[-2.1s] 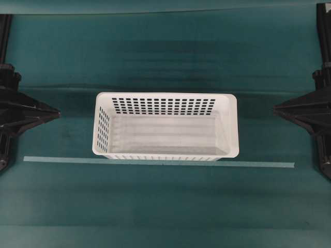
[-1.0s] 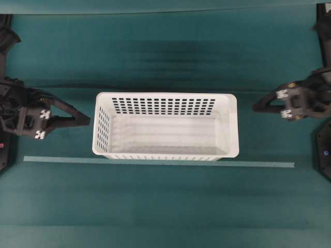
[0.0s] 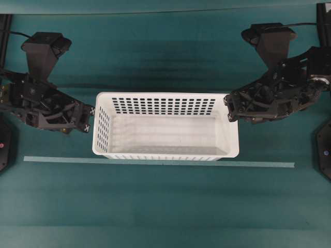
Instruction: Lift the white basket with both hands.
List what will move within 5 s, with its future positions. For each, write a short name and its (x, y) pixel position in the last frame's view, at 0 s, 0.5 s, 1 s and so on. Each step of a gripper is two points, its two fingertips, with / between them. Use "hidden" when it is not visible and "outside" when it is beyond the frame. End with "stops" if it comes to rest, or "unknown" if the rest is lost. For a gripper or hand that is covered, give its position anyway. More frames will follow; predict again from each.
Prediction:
white perforated basket: (166, 126) (166, 126) (166, 126) (166, 126) (166, 126) (166, 126) (166, 121) (165, 109) (166, 98) (163, 89) (161, 79)
robot's left gripper: (87, 123)/(91, 124) (77, 120)/(107, 128) (86, 121)/(115, 127) (96, 126)/(125, 131) (101, 127)/(122, 131) (109, 129)/(114, 129) (108, 124)/(112, 125) (97, 109)/(101, 110) (95, 101)/(99, 102) (81, 86)/(86, 87) (76, 78)/(81, 78)
robot's right gripper: (240, 117)/(246, 116) (215, 123)/(250, 118) (207, 128)/(241, 125) (202, 133)/(235, 131) (211, 134)/(231, 133) (218, 135)/(226, 135) (220, 129)/(228, 129) (226, 120)/(235, 120) (229, 112)/(238, 112) (226, 99)/(236, 100) (230, 95)/(240, 96)

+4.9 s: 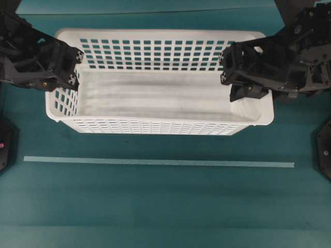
white perforated basket: (160, 81) (164, 74) (166, 73) (167, 77) (169, 91) (171, 108) (168, 121) (167, 126) stops
robot's left gripper: (76, 80)/(82, 80) (77, 74)/(83, 74) (78, 73)/(84, 74) (77, 74)/(82, 74) (85, 92)/(90, 93) (95, 107)/(99, 108) (104, 121)/(109, 122) (110, 127)/(113, 128) stops
robot's right gripper: (227, 97)/(237, 98) (234, 89)/(244, 91) (235, 89)/(246, 90) (235, 90)/(245, 91) (232, 109)/(242, 110) (231, 123)/(240, 124) (221, 135)/(229, 135) (219, 137)/(226, 137) (216, 137)/(223, 138) stops

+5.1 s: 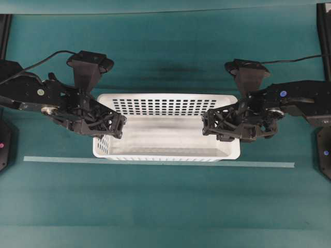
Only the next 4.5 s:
robot's left gripper: (110, 129)/(114, 130) (106, 128)/(119, 132) (102, 125)/(130, 134) (93, 115)/(118, 122) (83, 101)/(100, 112) (79, 84)/(80, 113) (54, 80)/(44, 123) (41, 74)/(30, 121) (43, 77)/(32, 123) unknown
robot's right gripper: (215, 136)/(223, 136) (200, 133)/(224, 133) (198, 133)/(228, 132) (211, 110)/(238, 114) (225, 92)/(236, 90) (241, 117)/(244, 88) (277, 131)/(270, 80) (292, 133)/(284, 81) (291, 134)/(282, 82) unknown

